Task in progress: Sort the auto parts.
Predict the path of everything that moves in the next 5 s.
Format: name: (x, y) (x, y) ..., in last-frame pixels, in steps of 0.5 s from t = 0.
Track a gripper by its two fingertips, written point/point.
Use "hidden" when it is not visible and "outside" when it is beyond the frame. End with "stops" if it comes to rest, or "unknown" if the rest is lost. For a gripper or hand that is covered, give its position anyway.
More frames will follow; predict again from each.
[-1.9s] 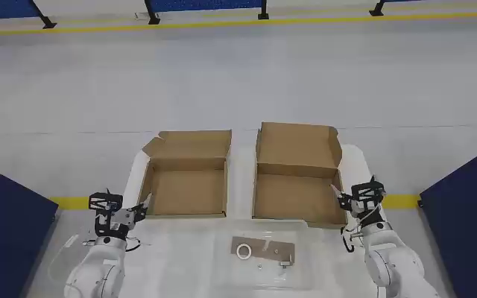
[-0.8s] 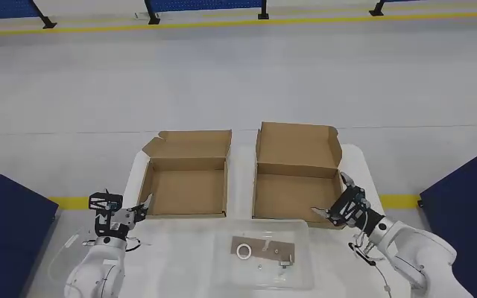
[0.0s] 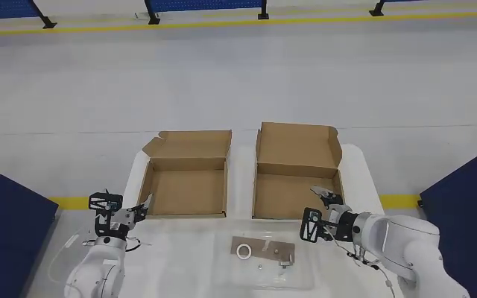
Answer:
robot's right gripper: (305, 234)/(316, 185) (294, 243)/(299, 192) (292, 250)/(284, 202) (291, 255)/(278, 209) (286, 258)/(271, 212) (284, 262)/(270, 215) (285, 271)/(277, 221) (287, 278)/(280, 229) (287, 284)/(281, 235) (288, 290)/(281, 241) (288, 281)/(285, 251)

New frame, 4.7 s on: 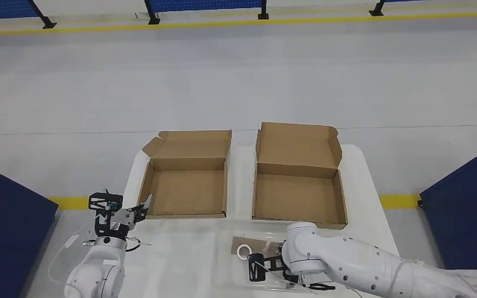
robot's right gripper: (289, 290)/(283, 242) (288, 277)/(285, 254) (288, 277)/(285, 256) (286, 277)/(284, 256) (286, 277)/(283, 256) (284, 267)/(284, 263) (286, 268)/(286, 264) (285, 267)/(285, 262) (278, 265)/(278, 261) stops

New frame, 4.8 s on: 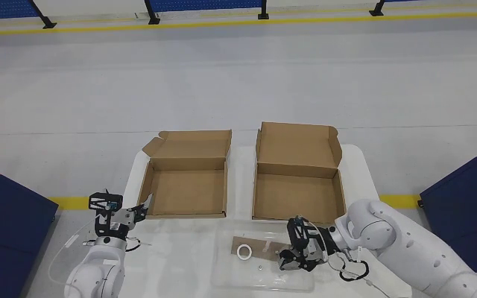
metal elbow fitting: (281, 261) (280, 256) (278, 251) (277, 247) (285, 226) (287, 224) (305, 222) (338, 221) (370, 217) (376, 212) (369, 209)
robot's right gripper: (282, 266)/(281, 262) (280, 260)/(279, 256) (280, 249)/(278, 246) (280, 244)/(278, 242) (290, 220)/(287, 220) (293, 217)/(289, 217) (321, 211)/(313, 211) (346, 203)/(336, 205) (378, 202)/(366, 206) (418, 172)/(407, 178) (389, 181)/(378, 186)

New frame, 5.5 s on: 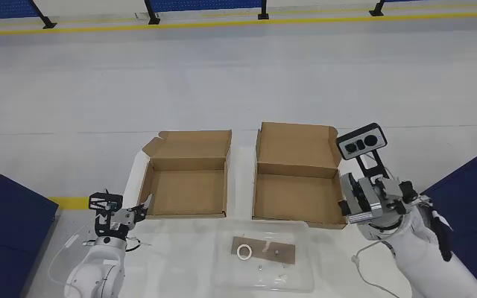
metal elbow fitting: (362, 207) (359, 207) (357, 206) (356, 202) (345, 200) (319, 200) (312, 185) (314, 185) (322, 183) hidden hidden
robot's right gripper: (375, 188)/(363, 192) (398, 178)/(386, 182) (370, 190)/(358, 194) (381, 185)/(370, 189) (343, 180)/(335, 182) (322, 190)/(318, 191) (311, 177)/(311, 178) (313, 178)/(314, 179) (320, 181)/(323, 181) (315, 191)/(318, 191) (321, 191)/(324, 191)

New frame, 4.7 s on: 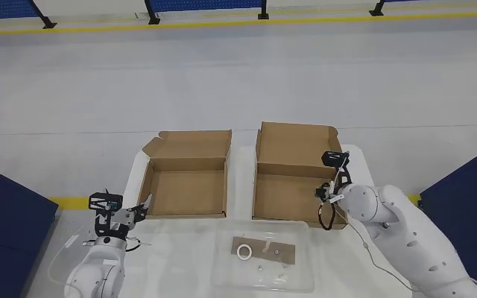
robot's right gripper: (316, 190)/(320, 190) (320, 193)/(323, 193) (317, 198)/(320, 198) (316, 199)/(319, 199) (315, 199)/(319, 199) (312, 197)/(323, 198) (298, 190)/(336, 192) (288, 191)/(328, 186) (286, 201)/(323, 185) (281, 224)/(307, 190) (279, 240)/(298, 199)

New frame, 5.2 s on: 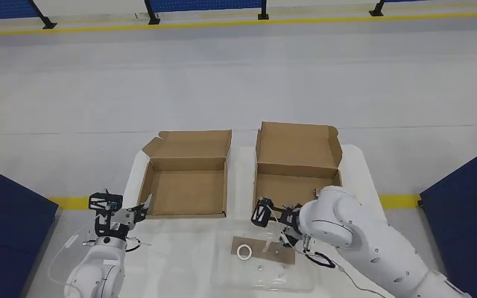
robot's right gripper: (276, 250)/(291, 206) (277, 268)/(285, 219) (277, 276)/(281, 226) (280, 283)/(282, 233) (278, 280)/(281, 233) (277, 280)/(281, 234) (274, 276)/(279, 234) (274, 261)/(277, 244) (276, 253)/(276, 252) (274, 251)/(274, 250) (271, 249)/(271, 248)

